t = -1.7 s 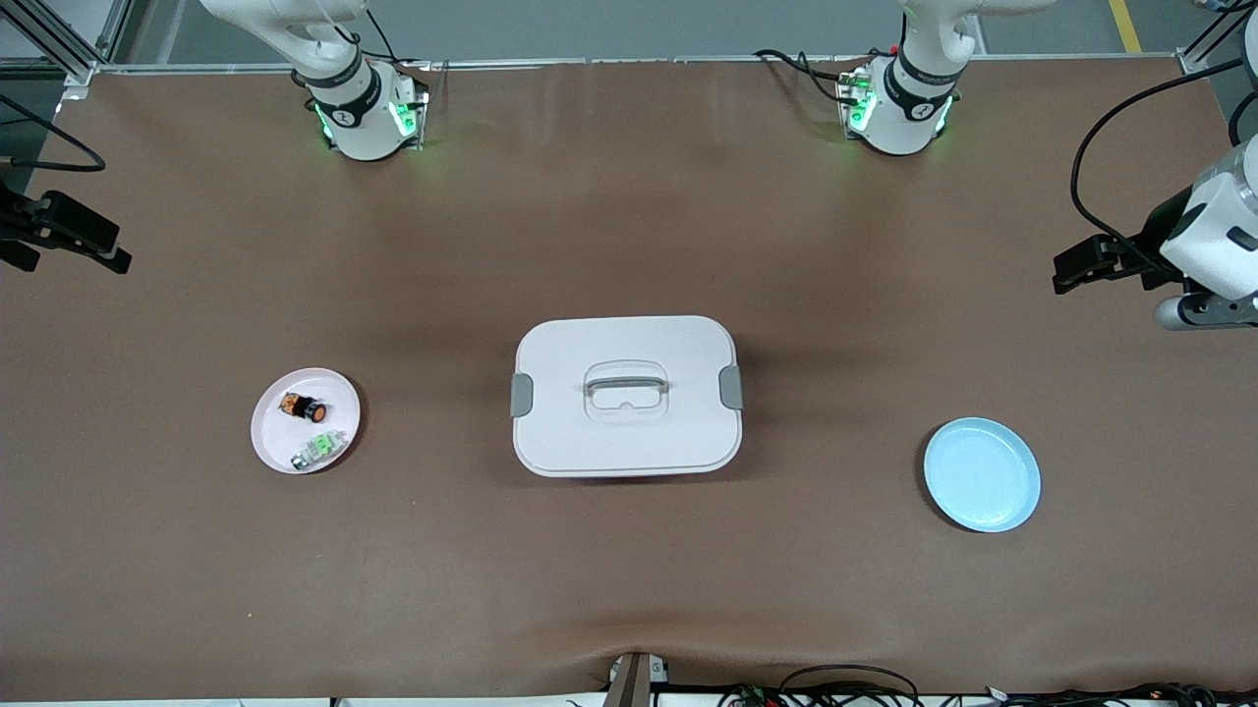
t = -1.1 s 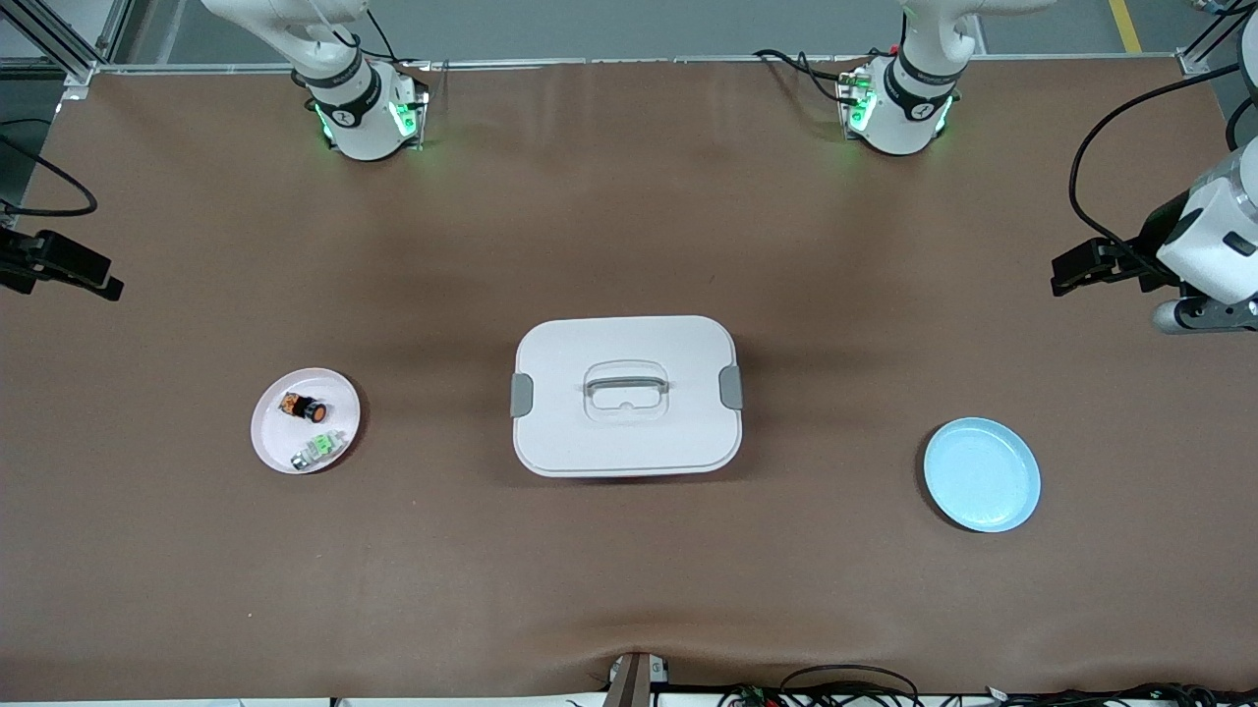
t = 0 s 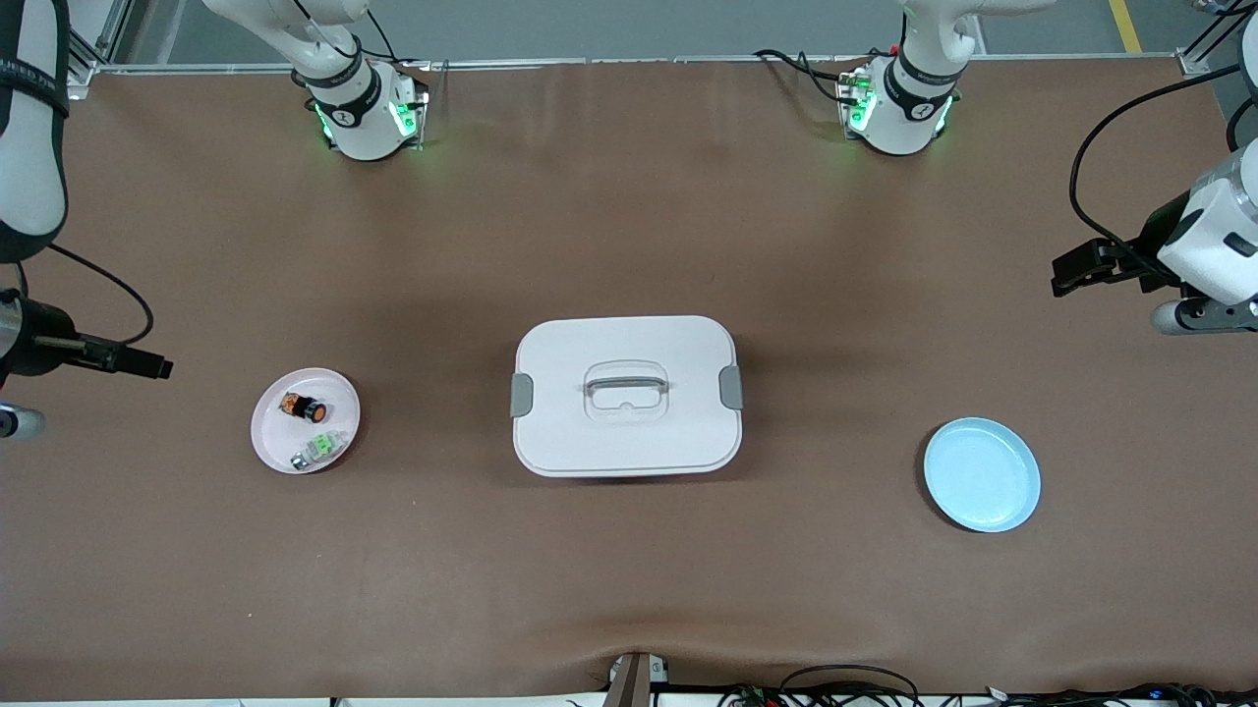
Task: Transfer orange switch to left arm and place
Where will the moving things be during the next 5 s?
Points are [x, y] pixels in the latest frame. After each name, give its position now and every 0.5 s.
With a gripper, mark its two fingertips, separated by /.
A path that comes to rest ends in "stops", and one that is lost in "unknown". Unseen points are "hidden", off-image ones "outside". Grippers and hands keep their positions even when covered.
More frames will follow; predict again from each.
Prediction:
robot's right gripper: [100, 355]/[166, 370] [171, 389]/[225, 410] [199, 382]/[245, 404] [213, 398]/[258, 417] [233, 407]/[277, 426] [254, 407]/[297, 424] [262, 403]/[304, 421] [271, 401]/[314, 417] [276, 400]/[318, 416] [280, 400]/[318, 415] [289, 400]/[320, 412]

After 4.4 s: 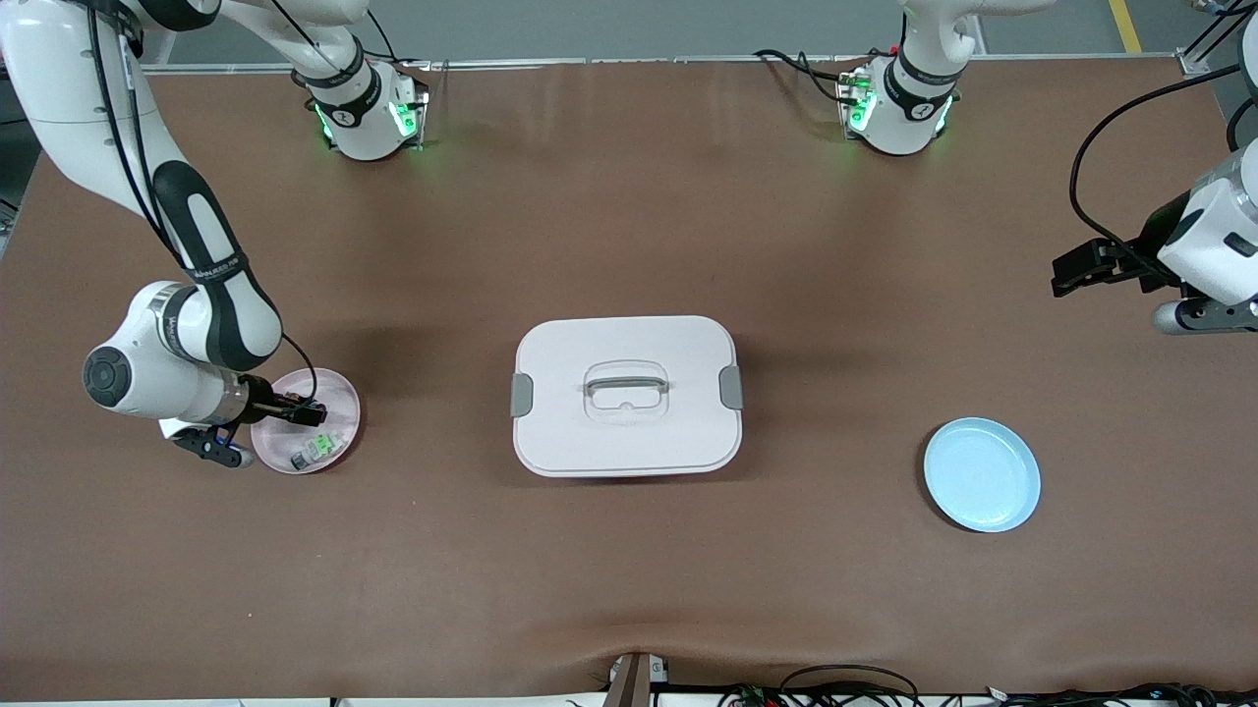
orange and black switch: [303, 407] [305, 403] [310, 393] [364, 377] [443, 359] [557, 342] [673, 331] [752, 316] [781, 307] [798, 304] [806, 301]
robot's left gripper: [1058, 289]/[1138, 286] [1058, 289]/[1138, 286] [1058, 289]/[1138, 286] [1058, 289]/[1138, 286] [1058, 289]/[1138, 286] [1047, 288]/[1125, 286] [984, 271]/[1053, 280] [935, 277]/[987, 291] [898, 299]/[943, 311] [843, 283]/[886, 302] [810, 295]/[854, 319]
robot's right gripper: [278, 400]/[319, 415] [287, 402]/[318, 414] [295, 385]/[324, 398] [335, 366]/[363, 390] [438, 344]/[465, 378] [548, 323]/[567, 367] [690, 313]/[700, 362] [751, 302]/[756, 353] [784, 290]/[785, 342] [803, 293]/[799, 346] [813, 288]/[807, 341]

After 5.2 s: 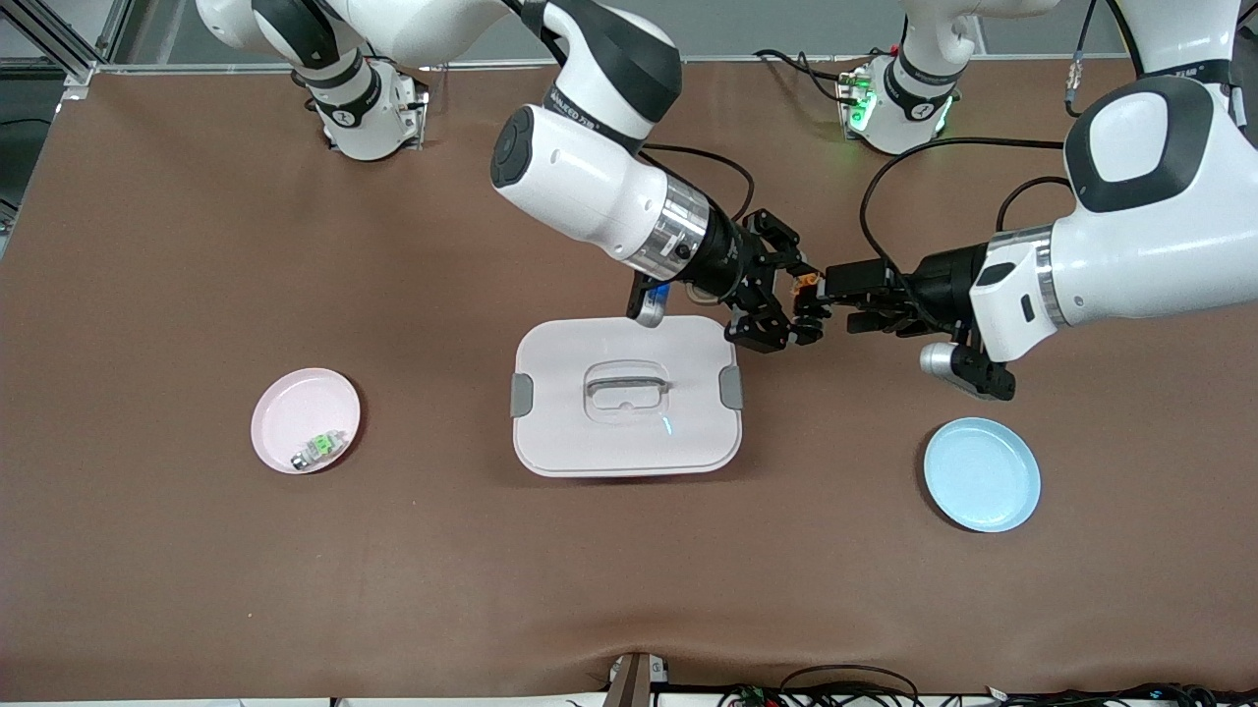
orange and black switch: [808, 300] [808, 304] [812, 312] [817, 320] [848, 333] [928, 355] [1000, 379] [1034, 408] [1039, 438] [1044, 458] [1026, 469]
robot's left gripper: [802, 297]/[846, 321] [786, 294]/[819, 313] [788, 298]/[804, 308] [792, 301]/[808, 311] [812, 314]/[830, 320] [907, 344]/[927, 338] [986, 380]/[1001, 362] [1024, 421]/[1029, 399] [1030, 448]/[1031, 425] [1040, 472]/[1038, 450] [1019, 490]/[1015, 468]
robot's right gripper: [818, 284]/[811, 339] [822, 287]/[813, 342] [821, 289]/[812, 344] [817, 282]/[803, 355] [789, 295]/[778, 370] [709, 278]/[737, 341] [627, 292]/[685, 321] [498, 342]/[569, 333] [385, 386]/[459, 356] [244, 409]/[329, 390] [153, 417]/[241, 407]

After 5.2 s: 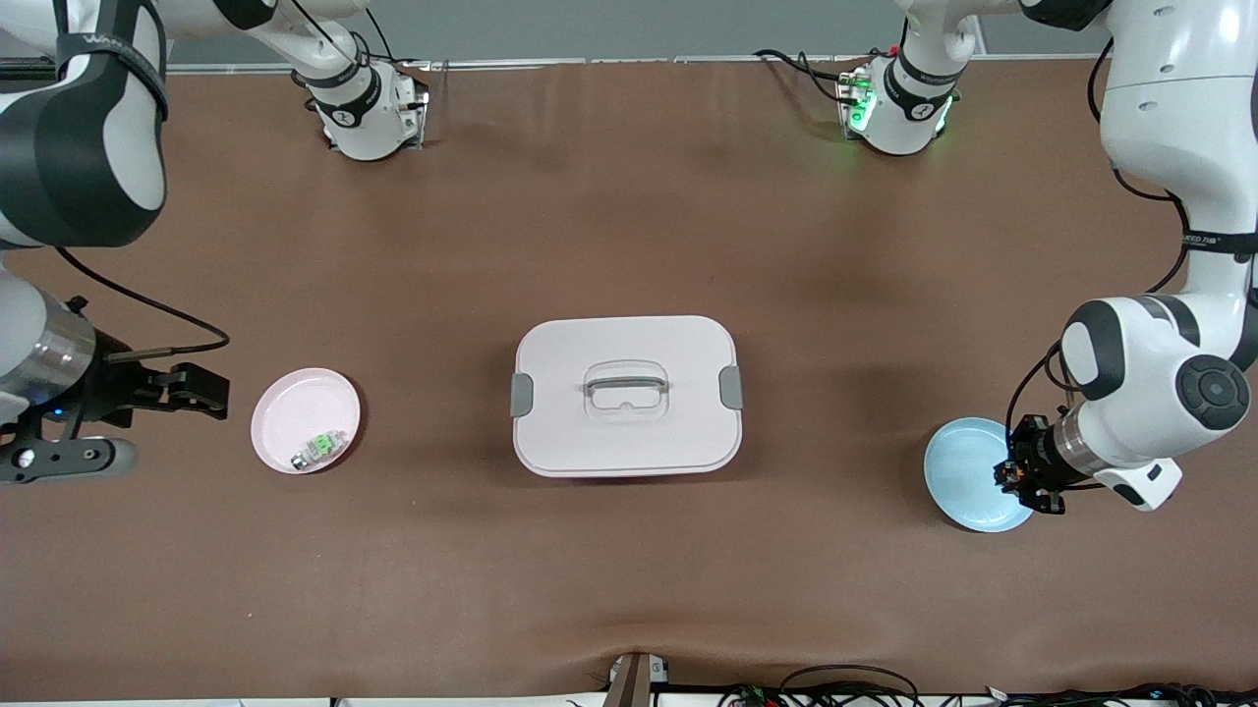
orange and black switch: [1016, 473] [998, 469] [987, 467] stops
robot's left gripper: [1007, 489]/[1004, 468] [990, 481]/[987, 461] [975, 476]/[973, 456] [975, 480]/[974, 454] [987, 502]/[985, 448] [981, 482]/[1005, 436] [973, 466]/[1018, 440] [980, 462]/[1033, 444] [990, 443]/[1046, 426] [1012, 419]/[1076, 408] [1062, 385]/[1134, 375]
robot's right gripper: [131, 418]/[219, 411] [101, 417]/[185, 415] [92, 416]/[174, 415] [79, 414]/[162, 414] [62, 400]/[151, 398] [49, 393]/[136, 394] [61, 350]/[146, 351] [68, 315]/[152, 316] [51, 314]/[136, 316] [62, 301]/[140, 303] [67, 291]/[143, 293]

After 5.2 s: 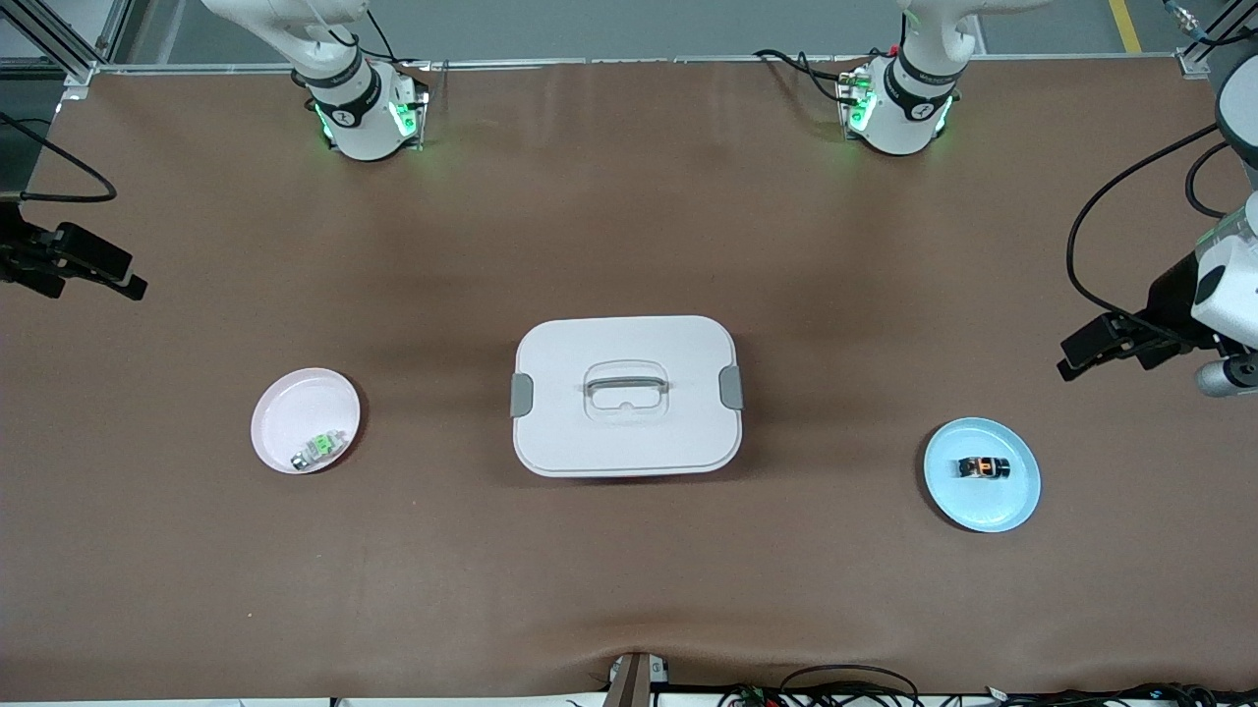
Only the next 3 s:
robot's left gripper: [1066, 374]/[1138, 364] [1092, 301]/[1168, 290] [1085, 265]/[1163, 256] [1078, 270]/[1157, 264] stops
robot's right gripper: [65, 291]/[142, 292] [47, 289]/[128, 293] [42, 286]/[128, 292] [41, 273]/[121, 280] stops

